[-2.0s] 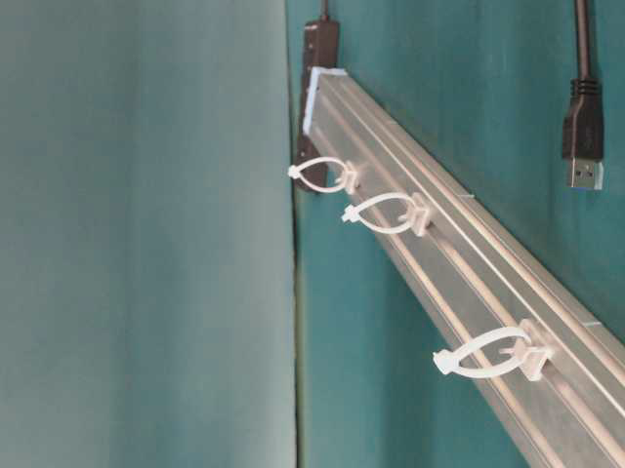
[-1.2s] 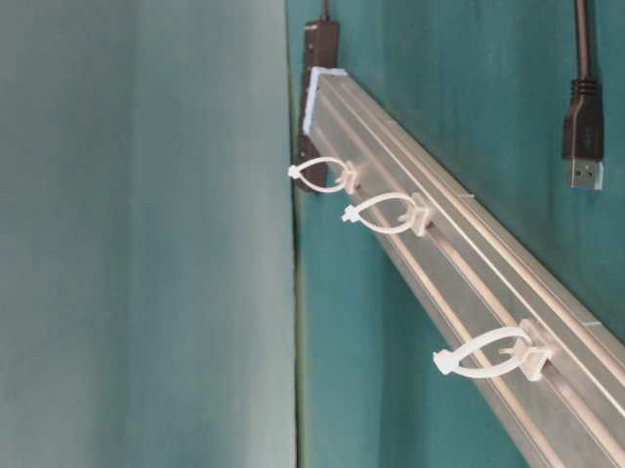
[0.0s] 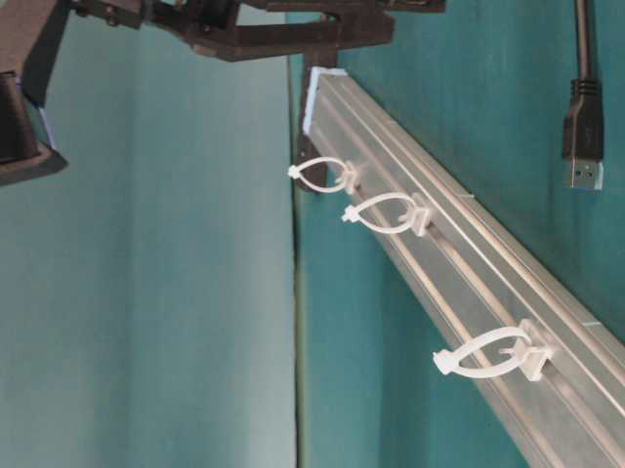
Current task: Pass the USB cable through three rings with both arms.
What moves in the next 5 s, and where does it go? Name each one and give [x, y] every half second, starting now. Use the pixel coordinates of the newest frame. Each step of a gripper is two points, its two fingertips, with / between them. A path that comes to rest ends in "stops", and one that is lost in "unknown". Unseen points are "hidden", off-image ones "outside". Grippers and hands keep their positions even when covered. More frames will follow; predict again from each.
black USB cable: [584, 109] [584, 109] [588, 109] [595, 109] [602, 109] [567, 101] [370, 89] [158, 86] [162, 71] [230, 85] [277, 86]
right gripper: [444, 4]/[393, 29] [538, 16]/[467, 49] [585, 25]/[518, 55] [601, 32]/[552, 52] [617, 38]/[586, 48] [589, 36]/[572, 42] [396, 34]/[385, 42] [178, 42]/[173, 51] [168, 36]/[165, 45] [242, 82]/[238, 93] [290, 88]/[286, 98]

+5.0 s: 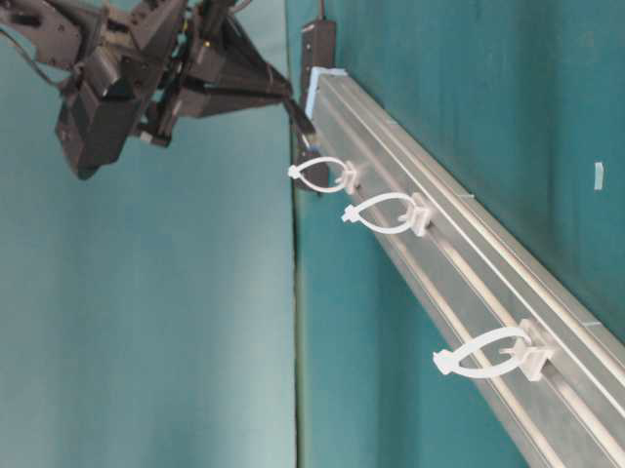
black USB cable: [278, 86] [292, 109] [300, 127] [301, 137] [302, 138] [302, 139] [302, 139] [302, 139] [302, 139] [301, 140] [300, 145]
right gripper: [291, 88]/[287, 98] [305, 113]/[300, 124] [315, 133]/[310, 144] [319, 142]/[315, 154] [319, 144]/[315, 156] [319, 146]/[316, 157] [320, 147]/[316, 158] [320, 147]/[316, 158] [320, 148]/[316, 159] [319, 148]/[312, 161] [314, 147]/[292, 172]
left gripper: outside outside outside outside [195, 242]/[197, 272] [277, 209]/[275, 243] [362, 183]/[351, 212] [355, 177]/[346, 199] [351, 182]/[346, 197] [348, 189]/[346, 200] [352, 205]/[352, 216]

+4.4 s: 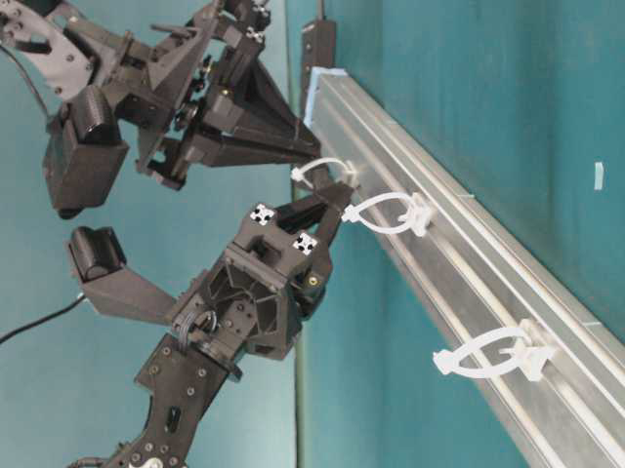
black USB cable: [302, 139] [300, 144] [299, 148] [301, 156] [305, 164] [307, 164] [309, 164] [310, 166] [320, 159] [333, 147] [338, 154]
right gripper: [320, 148]/[316, 159] [315, 147]/[296, 170] [310, 147]/[277, 181] [322, 161]/[277, 204] [342, 186]/[297, 226] [332, 193]/[307, 215] [328, 199]/[321, 208] [330, 200]/[323, 210] [342, 176]/[336, 187] [360, 161]/[353, 172] [368, 170]/[360, 181]
left gripper: [348, 185]/[345, 196] [351, 201]/[351, 213] [355, 218]/[357, 229] [349, 227]/[353, 238] [337, 227]/[342, 236] [340, 226]/[344, 236] [343, 228]/[346, 238] [340, 234]/[345, 246] [364, 312]/[361, 349] [275, 417]/[294, 436] [228, 431]/[257, 444]

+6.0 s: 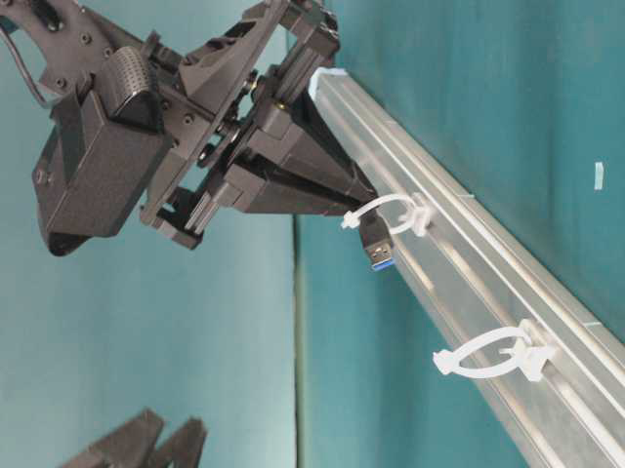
black USB cable: [345, 177] [345, 178] [345, 178] [345, 178] [345, 178] [345, 176] [346, 175] [347, 175] [352, 177] [357, 195] [361, 207]
right gripper: [378, 199]/[368, 212] [378, 199]/[368, 212] [378, 199]/[368, 212] [378, 198]/[368, 212] [379, 196]/[369, 210] [381, 194]/[371, 208] [382, 193]/[372, 208] [384, 191]/[373, 207] [389, 165]/[345, 207] [384, 178]/[328, 225] [399, 214]/[339, 261]
left gripper: [154, 413]/[198, 422] [201, 333]/[236, 353] [307, 251]/[329, 288] [383, 240]/[393, 281] [377, 210]/[388, 248] [385, 217]/[391, 241] [391, 220]/[394, 239] [392, 221]/[395, 238] [402, 234]/[407, 249] [411, 274]/[416, 288] [393, 293]/[399, 306]

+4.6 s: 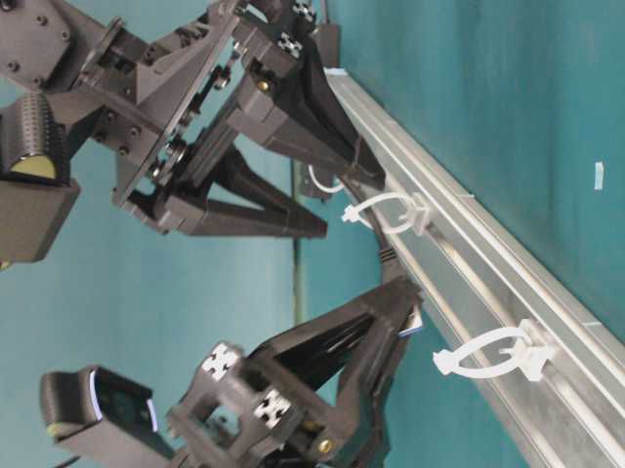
black USB cable: [358, 199] [361, 208] [361, 209] [361, 210] [373, 216] [386, 222] [400, 239] [416, 264] [421, 277] stops
right gripper: [383, 182]/[326, 230] [403, 222]/[342, 268] [392, 250]/[380, 261] [392, 252]/[381, 262] [420, 256]/[408, 269] [448, 260]/[434, 275] [471, 280]/[456, 297] [487, 311]/[470, 330] [489, 327]/[471, 347] [485, 329]/[468, 350] [483, 330]/[466, 351]
left gripper: [412, 283]/[417, 296] [388, 296]/[394, 308] [387, 298]/[393, 310] [381, 299]/[394, 323] outside outside outside outside outside outside [491, 409]/[493, 466]

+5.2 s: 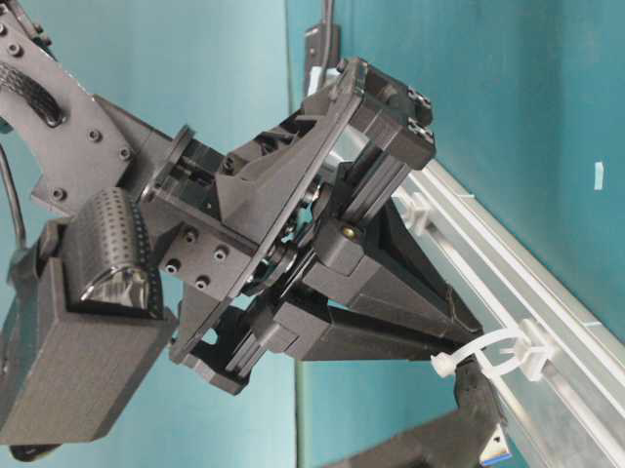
black USB cable: [420, 278] [420, 278] [421, 278] [423, 276] [423, 267] [404, 253] [391, 242] [395, 242] [390, 243] stops
right gripper: [482, 331]/[466, 351] [483, 331]/[466, 351] [483, 331]/[466, 351] [489, 326]/[462, 353] [497, 294]/[431, 349] [423, 278]/[362, 318] [349, 260]/[294, 284] [290, 244]/[247, 251] [264, 233]/[223, 234] [252, 220]/[212, 223] [253, 220]/[212, 224]
left gripper: [491, 409]/[493, 466] [505, 396]/[503, 442] [518, 386]/[513, 421] [522, 387]/[517, 414] [520, 384]/[516, 411] outside outside outside outside outside outside

